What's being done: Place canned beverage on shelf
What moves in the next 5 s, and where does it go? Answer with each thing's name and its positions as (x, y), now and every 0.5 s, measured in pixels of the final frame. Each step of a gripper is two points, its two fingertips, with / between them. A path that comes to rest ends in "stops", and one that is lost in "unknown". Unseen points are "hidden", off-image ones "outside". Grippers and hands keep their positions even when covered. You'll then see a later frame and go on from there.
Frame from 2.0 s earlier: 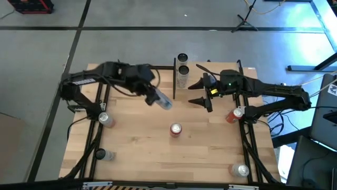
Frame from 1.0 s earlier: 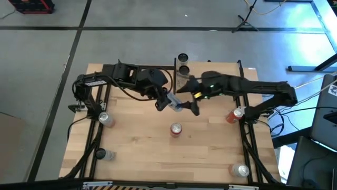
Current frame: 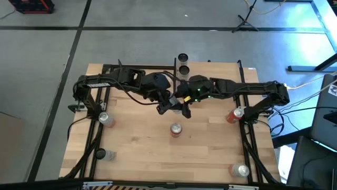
tall silver can with black lid: (175, 104) (199, 78) (202, 63) (197, 62) stops
robot's left gripper: (167, 97)/(172, 106) (154, 81)/(160, 93) (154, 79)/(159, 91) (154, 71)/(160, 82) (155, 67)/(162, 78) (157, 67)/(164, 78) (157, 68)/(164, 79) (157, 67)/(164, 79) (160, 67)/(163, 82) (156, 88)/(158, 102) (126, 128)/(132, 140)
robot's right gripper: (169, 107)/(169, 99) (195, 83)/(196, 75) (198, 66)/(199, 60) (194, 65)/(194, 59) (193, 65)/(192, 60) (192, 67)/(191, 61) (192, 67)/(192, 59) (196, 54)/(198, 45) (207, 49)/(208, 40) (196, 106)/(194, 95) (195, 135)/(192, 122)

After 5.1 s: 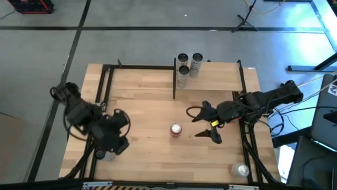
tall silver can with black lid: (105, 155) hidden hidden hidden hidden (124, 157) (159, 147) (173, 143) (175, 142) (179, 138) (194, 118)
robot's left gripper: (122, 134)/(129, 144) (97, 150)/(107, 159) (95, 147)/(105, 156) (95, 148)/(104, 157) (100, 152)/(106, 161) (118, 151)/(121, 159) (152, 136)/(153, 146) (166, 134)/(165, 144) (169, 132)/(167, 142) (169, 131)/(166, 146) (155, 127)/(155, 144)
robot's right gripper: (195, 136)/(193, 123) (195, 136)/(193, 123) (195, 136)/(193, 123) (195, 136)/(193, 123) (195, 136)/(193, 123) (195, 136)/(193, 123) (184, 140)/(182, 127) (177, 145)/(176, 133) (173, 149)/(172, 137) (176, 145)/(174, 137) (194, 124)/(193, 116)

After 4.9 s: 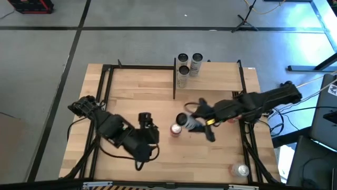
tall silver can with black lid: (190, 123) (210, 97) (210, 82) (203, 74) (201, 75) (199, 76) (196, 76) stops
robot's left gripper: (157, 128)/(157, 146) (151, 123)/(153, 141) (149, 115)/(153, 132) (147, 98)/(151, 115) (147, 89)/(153, 105) (148, 85)/(154, 101) (148, 84)/(154, 100) (148, 84)/(154, 100) (148, 84)/(154, 100) (148, 85)/(155, 101) (148, 91)/(153, 108)
robot's right gripper: (189, 129)/(188, 121) (207, 102)/(208, 94) (206, 86)/(208, 80) (199, 77)/(201, 72) (193, 75)/(195, 69) (195, 77)/(198, 71) (193, 76)/(196, 71) (191, 78)/(195, 71) (193, 76)/(197, 68) (207, 75)/(211, 66) (216, 100)/(216, 90)

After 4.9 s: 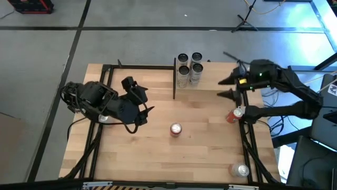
red soda can: (234, 115) (234, 115) (234, 115) (234, 115) (234, 115) (234, 115) (234, 115) (229, 113) (217, 108) (211, 112) (209, 116)
robot's left gripper: (148, 90)/(154, 106) (147, 104)/(152, 120) (143, 99)/(144, 115) (144, 101)/(144, 116) (146, 99)/(147, 114) stops
robot's right gripper: (216, 94)/(217, 85) (222, 109)/(226, 98) (227, 114)/(232, 104) (230, 116)/(236, 107) (232, 113)/(238, 104) (237, 118)/(242, 109) (237, 118)/(240, 109) (233, 117)/(235, 110) (223, 109)/(226, 102) (216, 115)/(220, 108) (211, 119)/(215, 113)

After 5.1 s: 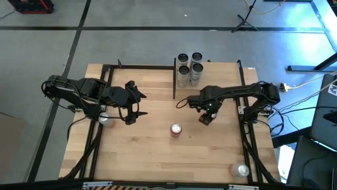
red soda can: (209, 117) (209, 117) (209, 117) (209, 117) (208, 117) (209, 111) (214, 90) (212, 72) (209, 66) stops
robot's right gripper: (210, 120)/(215, 112) (209, 114)/(216, 104) (213, 113)/(220, 105) (207, 117)/(214, 109) (207, 121)/(213, 112) (208, 115)/(213, 109) (216, 90)/(223, 84) (212, 70)/(219, 66) (207, 67)/(214, 63) (205, 68)/(212, 64) (204, 68)/(215, 61)

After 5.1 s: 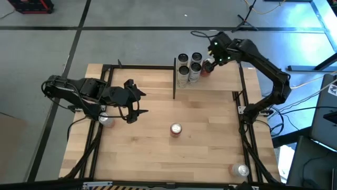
red soda can: (176, 130) (176, 130) (176, 130) (176, 130) (175, 129) (174, 128) (173, 128) (174, 127) (177, 126) (186, 116) (202, 94)
robot's left gripper: (146, 95)/(148, 110) (147, 97)/(149, 111) (153, 110)/(156, 123) (160, 124)/(163, 136) (167, 123)/(170, 134) (167, 120)/(171, 131) (160, 121)/(165, 132) (160, 122)/(164, 134) (159, 124)/(163, 136) (154, 120)/(158, 133) (154, 120)/(158, 133)
robot's right gripper: (206, 66)/(216, 60) (205, 81)/(213, 71) (192, 123)/(195, 109) (185, 135)/(186, 122) (182, 131)/(185, 119) (179, 137)/(180, 124) (174, 133)/(176, 120) (171, 134)/(173, 122) (170, 131)/(172, 123) (186, 121)/(189, 111) (206, 92)/(212, 83)

